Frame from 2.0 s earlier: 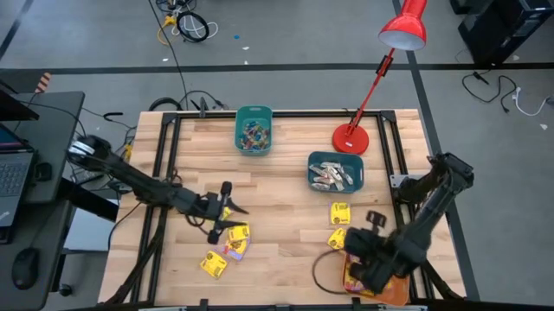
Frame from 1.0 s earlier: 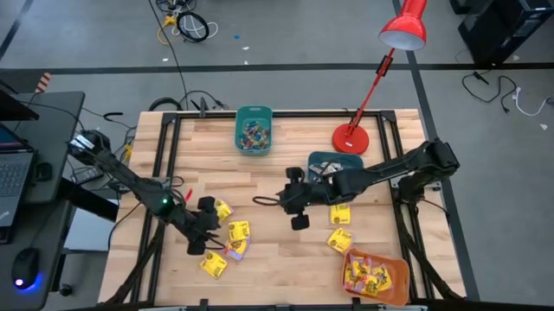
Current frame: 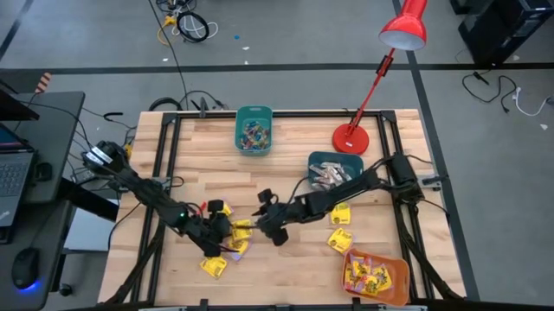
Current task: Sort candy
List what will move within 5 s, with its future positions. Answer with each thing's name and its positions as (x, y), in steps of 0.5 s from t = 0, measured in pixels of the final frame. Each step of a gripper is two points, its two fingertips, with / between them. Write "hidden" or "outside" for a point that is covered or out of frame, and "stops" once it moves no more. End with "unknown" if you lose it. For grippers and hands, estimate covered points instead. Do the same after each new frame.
yellow candy packet: (241, 230) (244, 230) (248, 230) (250, 232) (251, 231) (253, 228) (262, 220) (286, 212) (318, 222) hidden hidden
robot's left gripper: (232, 226)/(231, 234) (234, 226)/(234, 234) (238, 227)/(237, 235) (240, 229)/(240, 237) (242, 229)/(241, 237) (238, 227)/(238, 235) (237, 222)/(237, 230) (241, 212)/(241, 221) (241, 205)/(241, 214) stops
robot's right gripper: (255, 221)/(253, 215) (259, 226)/(255, 219) (257, 231)/(252, 225) (262, 230)/(257, 225) (258, 231)/(256, 229) (257, 227)/(257, 227) (264, 217)/(264, 217) (290, 207)/(290, 207) (333, 229)/(333, 229) (379, 255)/(379, 255) (396, 260)/(396, 260)

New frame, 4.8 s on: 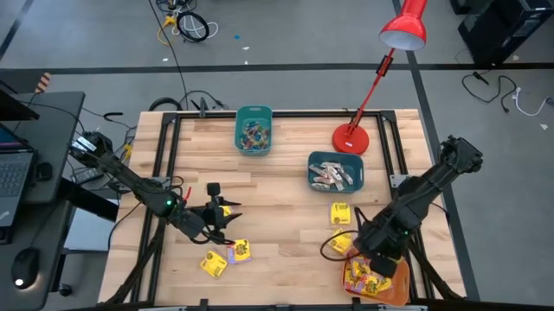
robot's right gripper: (394, 259)/(394, 259) (391, 262)/(391, 262) (387, 265)/(387, 265) (387, 267)/(387, 267) (394, 268)/(395, 264) (386, 254)/(388, 250) (347, 217)/(348, 213) (335, 220)/(336, 213) (331, 225)/(332, 216) (336, 224)/(336, 215) (336, 222)/(336, 222)

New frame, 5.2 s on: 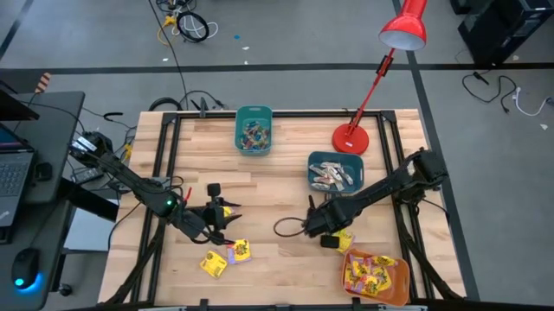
yellow candy packet: hidden hidden (276, 232) (274, 231) (272, 231) (270, 231) (269, 215) (271, 204) (280, 205) (282, 204) (287, 203)
robot's left gripper: (240, 205)/(241, 214) (245, 217)/(244, 226) (250, 223)/(248, 233) (259, 219)/(256, 229) (264, 223)/(260, 233) (263, 225)/(263, 227) (266, 209)/(266, 209) (267, 202)/(267, 202) (277, 205)/(277, 206) stops
robot's right gripper: (329, 222)/(329, 222) (298, 221)/(298, 221) (276, 232)/(276, 232) (274, 238)/(274, 238) (273, 234)/(273, 234) (272, 232)/(272, 232) (291, 215)/(290, 211) (289, 207)/(290, 194) (283, 207)/(283, 194) (284, 205)/(284, 204) (292, 203)/(292, 203)

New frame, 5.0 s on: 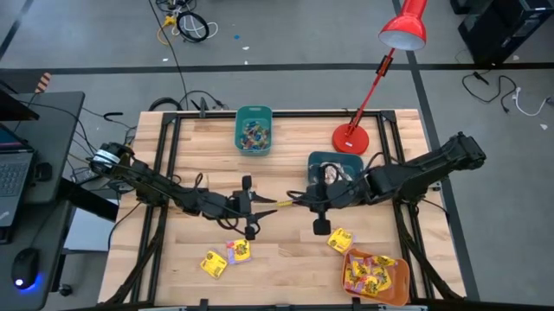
yellow candy packet: (287, 203) (320, 231) (354, 258) (362, 263) stops
robot's left gripper: (276, 202)/(277, 210) (273, 204)/(274, 213) (273, 201)/(274, 210) (273, 201)/(274, 210) (273, 201)/(274, 210) (273, 201)/(274, 210) (273, 200)/(274, 210) (272, 200)/(274, 209) (273, 206)/(273, 216) (258, 201)/(258, 210) (246, 197)/(247, 206)
robot's right gripper: (292, 203)/(292, 203) (342, 233)/(342, 233) (370, 260)/(370, 260) (364, 252)/(364, 252) (359, 253)/(360, 253) (359, 253)/(360, 251) (361, 255)/(362, 253) (364, 252)/(365, 250) (346, 233)/(347, 231) (322, 233)/(323, 231) (327, 248)/(328, 241)

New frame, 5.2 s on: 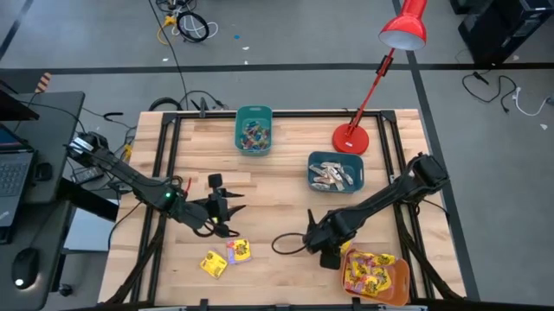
yellow candy packet: (341, 241) (341, 241) (339, 240) (326, 242) (299, 251) (277, 260) (272, 260) (268, 253) (267, 250) (267, 242) (270, 211)
robot's left gripper: (244, 196)/(245, 205) (242, 195)/(244, 204) (242, 194)/(244, 203) (243, 196)/(244, 206) (258, 219)/(257, 229) (261, 234)/(257, 245) (265, 236)/(260, 247) (263, 238)/(258, 249) (263, 238)/(258, 248) (260, 243)/(260, 244) (269, 213)/(269, 214)
robot's right gripper: (329, 250)/(330, 241) (331, 246)/(331, 237) (329, 243)/(329, 239) (319, 242)/(319, 242) (286, 248)/(286, 248) (272, 267)/(272, 267) (272, 270)/(272, 270) (266, 258)/(266, 258) (264, 252)/(264, 252) (266, 249)/(264, 247) (284, 223)/(282, 214)

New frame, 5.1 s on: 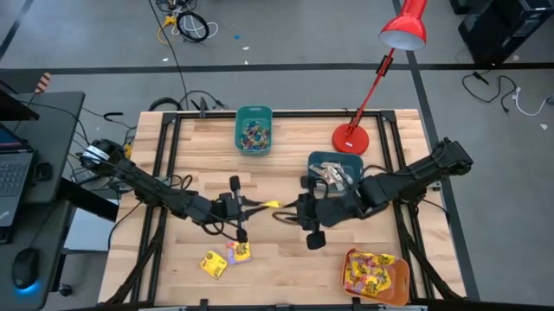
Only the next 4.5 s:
yellow candy packet: (270, 205) (272, 194) (278, 195) (279, 196) (305, 224) (331, 251) (351, 273) (351, 274) (355, 276) (356, 276)
robot's left gripper: (268, 206)/(268, 206) (267, 196)/(267, 197) (274, 196)/(274, 196) (275, 196)/(275, 196) (274, 192)/(275, 199) stops
robot's right gripper: (286, 219)/(284, 210) (291, 206)/(292, 197) (283, 204)/(284, 193) (285, 200)/(285, 197) (290, 202)/(290, 202) (330, 243)/(330, 243) (358, 278)/(358, 278) (356, 274)/(356, 274) (360, 276)/(360, 276) (367, 274)/(368, 272)

